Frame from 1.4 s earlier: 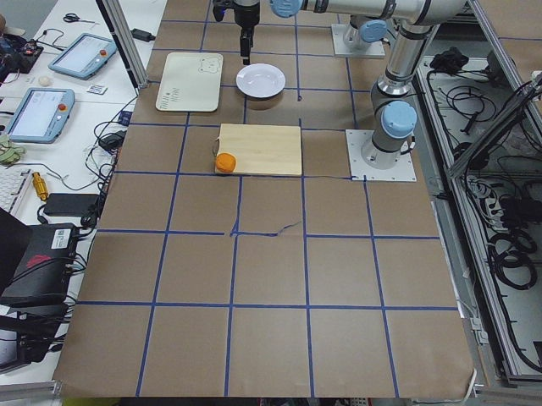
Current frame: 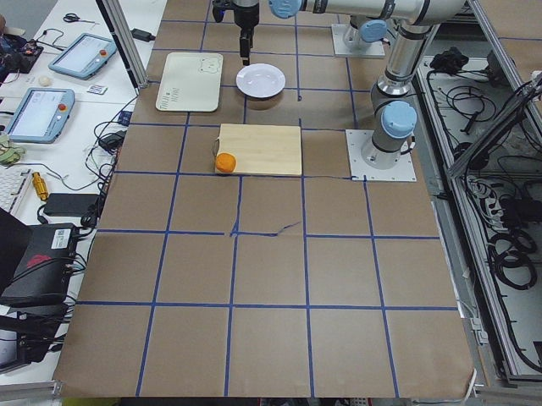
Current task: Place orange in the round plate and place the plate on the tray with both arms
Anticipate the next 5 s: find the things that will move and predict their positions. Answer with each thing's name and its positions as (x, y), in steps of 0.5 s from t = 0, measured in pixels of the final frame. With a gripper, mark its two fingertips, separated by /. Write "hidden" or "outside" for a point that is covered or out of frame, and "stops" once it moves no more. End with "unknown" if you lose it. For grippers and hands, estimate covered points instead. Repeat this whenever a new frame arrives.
orange: (225, 162) (225, 162) (225, 162) (225, 162) (225, 162) (225, 162) (225, 162) (225, 162) (225, 162) (223, 158) (229, 142)
robot's left gripper: (247, 66)/(250, 50) (246, 67)/(249, 50) (246, 68)/(249, 51) (246, 69)/(249, 53) (244, 82)/(247, 65) (223, 130)/(231, 113) (219, 160)/(230, 144) (221, 169)/(232, 152) (222, 171)/(232, 155) (221, 168)/(229, 155) (227, 152)/(234, 138)

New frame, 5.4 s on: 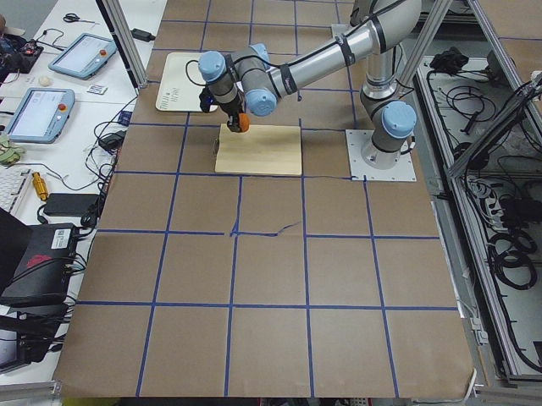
orange: (240, 123) (244, 102) (249, 82) (253, 79) (259, 75) stops
robot's left gripper: (241, 130)/(242, 115) (249, 104)/(248, 90) (253, 88)/(250, 76) (259, 78)/(252, 67) (265, 78)/(258, 68) (262, 78)/(254, 63) (248, 67)/(243, 51) (253, 46)/(255, 28) (264, 44)/(267, 27) (259, 60)/(263, 41) (253, 69)/(256, 50)
robot's right gripper: outside outside outside outside outside outside (248, 0)/outside (245, 27)/(247, 21) (254, 57)/(256, 53) (258, 69)/(260, 65) (259, 72)/(262, 68)

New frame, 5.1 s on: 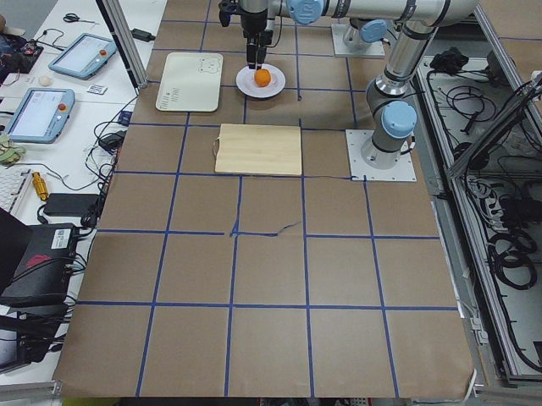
orange: (263, 77) (262, 76) (261, 75) (261, 75) (261, 75) (260, 76) (255, 77) (244, 78) (226, 75) (205, 72) (191, 72)
white round plate: (261, 80) (260, 79) (259, 78) (258, 79) (258, 80) (258, 81) (255, 79) (249, 73) (231, 70) (210, 67) (195, 67)
robot's left gripper: (250, 70)/(253, 51) (236, 70)/(239, 53) (239, 65)/(242, 49) (240, 61)/(243, 44) stops
robot's right gripper: (260, 73)/(262, 69) (260, 74)/(263, 69) (261, 74)/(263, 71) (262, 76)/(263, 74) (262, 76)/(263, 75) (261, 76)/(262, 75) (259, 74)/(260, 73) (253, 65)/(253, 64) (238, 53)/(238, 52) (208, 53)/(208, 53) (202, 63)/(202, 63)

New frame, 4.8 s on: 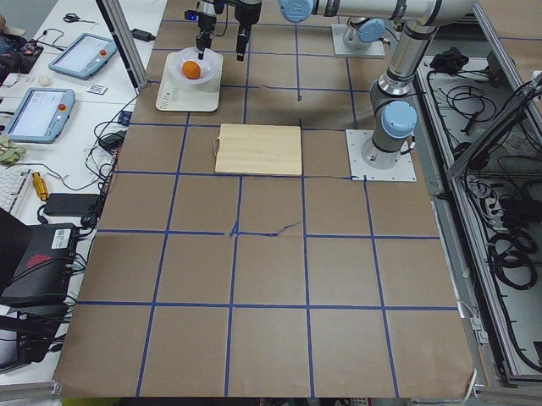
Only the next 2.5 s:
robot's right gripper: (202, 60)/(202, 60) (202, 66)/(203, 66) (196, 57)/(202, 56) (198, 29)/(205, 24) outside outside

